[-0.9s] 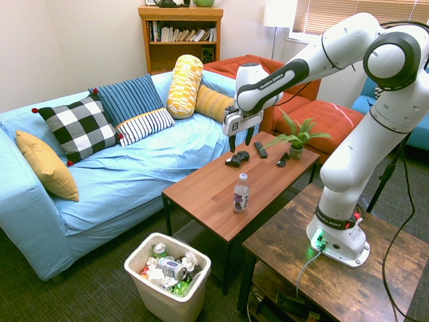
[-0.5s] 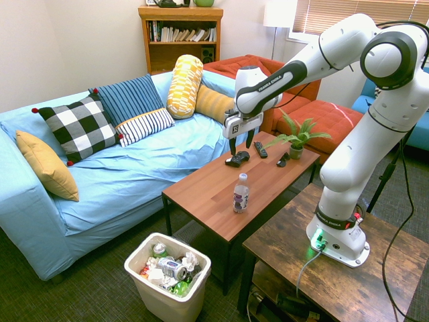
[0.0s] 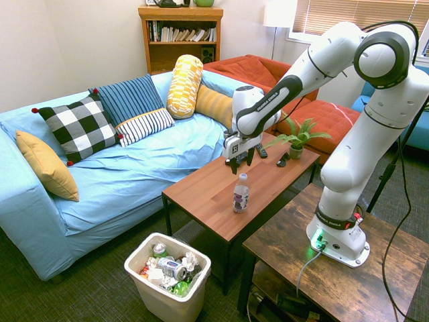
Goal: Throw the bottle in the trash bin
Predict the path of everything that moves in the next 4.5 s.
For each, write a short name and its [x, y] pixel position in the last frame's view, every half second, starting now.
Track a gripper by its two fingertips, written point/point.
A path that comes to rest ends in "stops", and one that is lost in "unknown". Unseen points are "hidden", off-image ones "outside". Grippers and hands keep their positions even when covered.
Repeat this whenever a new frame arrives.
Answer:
clear plastic bottle with purple label: [241, 195] [241, 195] [241, 195] [241, 194] [236, 190] [211, 184] [171, 216] [158, 241] [150, 255] [143, 262]
robot gripper: [235, 174]/[249, 166] [235, 185]/[249, 176] [236, 187]/[250, 179] [238, 187]/[248, 181] [234, 183]/[242, 178] [211, 178]/[217, 173] [169, 213]/[176, 206] [156, 240]/[162, 232] [153, 247]/[162, 235] [151, 247]/[164, 232]

